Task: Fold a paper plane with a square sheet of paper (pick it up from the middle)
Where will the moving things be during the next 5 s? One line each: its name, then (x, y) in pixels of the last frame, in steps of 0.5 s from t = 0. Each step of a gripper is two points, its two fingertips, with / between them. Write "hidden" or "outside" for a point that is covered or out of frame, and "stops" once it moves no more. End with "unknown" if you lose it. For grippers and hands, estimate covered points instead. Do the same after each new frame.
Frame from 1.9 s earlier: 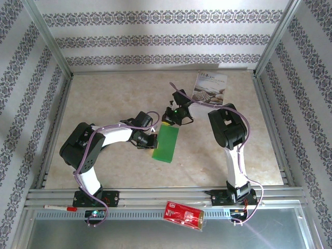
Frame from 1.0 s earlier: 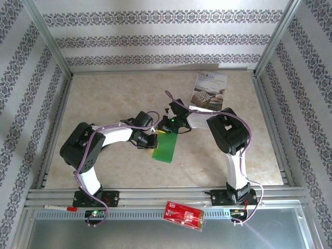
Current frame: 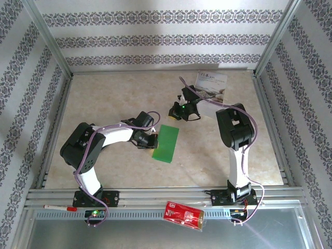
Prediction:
robot's left gripper: (155, 150)/(155, 150) (155, 150)/(155, 150) (156, 148)/(156, 148) (156, 141)/(159, 141) (160, 140)/(160, 140) (161, 137)/(161, 137) (160, 140)/(160, 140) (159, 148)/(159, 148) (159, 157)/(159, 157) (158, 161)/(158, 161) (154, 156)/(157, 155)
robot's right gripper: (169, 116)/(169, 116) (159, 128)/(159, 128) (161, 130)/(161, 130) stops

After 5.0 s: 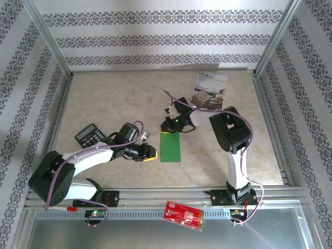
robot's left gripper: (155, 158)/(157, 157) (160, 145)/(162, 145) (167, 147)/(167, 147) stops
robot's right gripper: (162, 131)/(162, 131) (177, 126)/(180, 127) (184, 147)/(188, 149) (181, 159)/(186, 161) (181, 160)/(186, 162) (181, 160)/(185, 162) (181, 160)/(185, 162) (182, 161)/(186, 163) (182, 161)/(186, 163) (182, 161)/(186, 163) (179, 159)/(182, 160)

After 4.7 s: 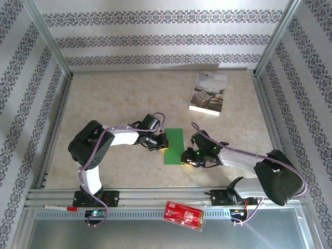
robot's left gripper: (168, 148)/(168, 148) (168, 148)/(168, 148) (168, 148)/(168, 148) (169, 148)/(169, 148) (169, 148)/(169, 148) (169, 148)/(171, 147) (169, 134)/(169, 134) (168, 138)/(168, 138) stops
robot's right gripper: (181, 161)/(185, 163) (179, 158)/(182, 159) (182, 161)/(185, 162) (181, 160)/(184, 162) (176, 157)/(179, 158) (177, 153)/(181, 155) (179, 155)/(184, 157) (181, 158)/(187, 161) (180, 161)/(186, 163) (178, 159)/(183, 161) (176, 157)/(182, 160)

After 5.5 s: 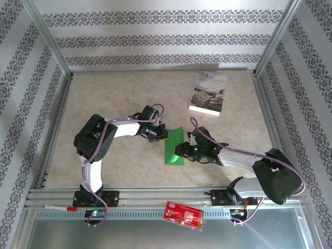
robot's left gripper: (168, 138)/(168, 138) (168, 138)/(168, 138) (168, 138)/(168, 138) (162, 138)/(168, 137) (172, 156)/(179, 167) (178, 154)/(182, 160) (179, 156)/(180, 157) (179, 157)/(179, 157) (178, 156)/(178, 156) (178, 154)/(178, 154) (174, 151)/(174, 151)
robot's right gripper: (175, 152)/(180, 155) (174, 143)/(180, 146) (177, 142)/(177, 142) (179, 144)/(179, 144) (178, 144)/(178, 144) (178, 144)/(178, 144) (179, 144)/(179, 144) (178, 141)/(181, 144) (178, 132)/(181, 134) (178, 138)/(180, 139) (179, 139)/(181, 139)

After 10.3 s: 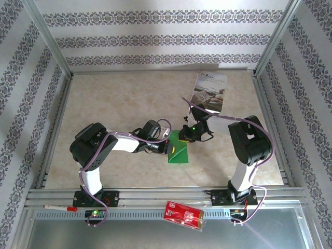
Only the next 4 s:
robot's left gripper: (174, 151)/(174, 151) (173, 151)/(173, 151) (173, 151)/(173, 151) (173, 151)/(173, 151) (174, 151)/(174, 151) (176, 147)/(176, 147) (178, 153)/(178, 153) (176, 157)/(176, 157) (179, 154)/(179, 154)
robot's right gripper: (179, 140)/(181, 141) (178, 137)/(182, 138) (182, 156)/(184, 157) (181, 160)/(183, 160) (182, 160)/(183, 160) (182, 160)/(183, 160) (184, 151)/(186, 152) (187, 151)/(189, 152) (187, 142)/(190, 144)

